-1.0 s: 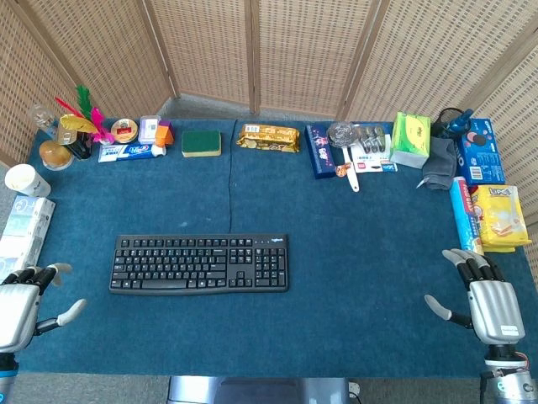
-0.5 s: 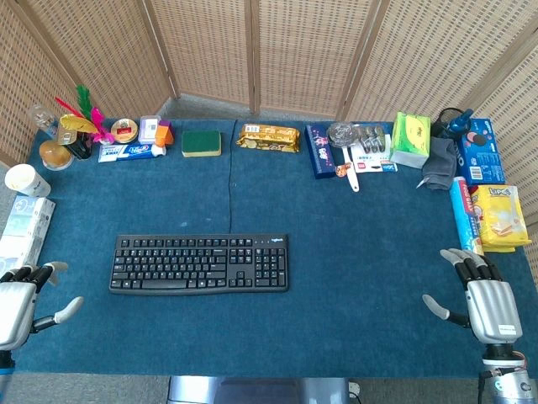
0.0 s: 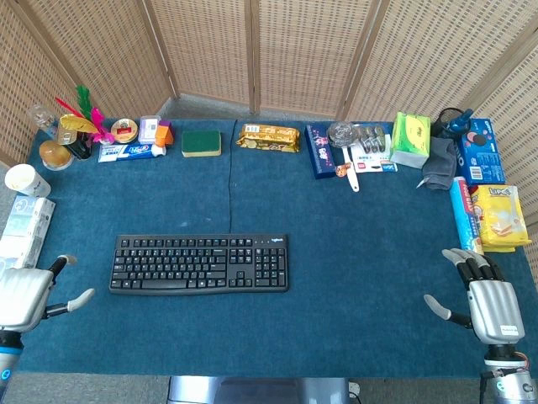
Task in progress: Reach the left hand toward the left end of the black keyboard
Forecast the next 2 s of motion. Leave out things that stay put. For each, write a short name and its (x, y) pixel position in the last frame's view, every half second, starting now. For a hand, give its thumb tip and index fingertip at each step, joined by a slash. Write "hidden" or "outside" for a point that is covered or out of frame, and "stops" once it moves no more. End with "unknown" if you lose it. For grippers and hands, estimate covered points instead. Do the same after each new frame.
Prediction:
left hand: (93, 291)/(76, 261) (113, 280)/(97, 263) (132, 281)/(117, 268) (129, 283)/(113, 267) (100, 288)/(84, 262)

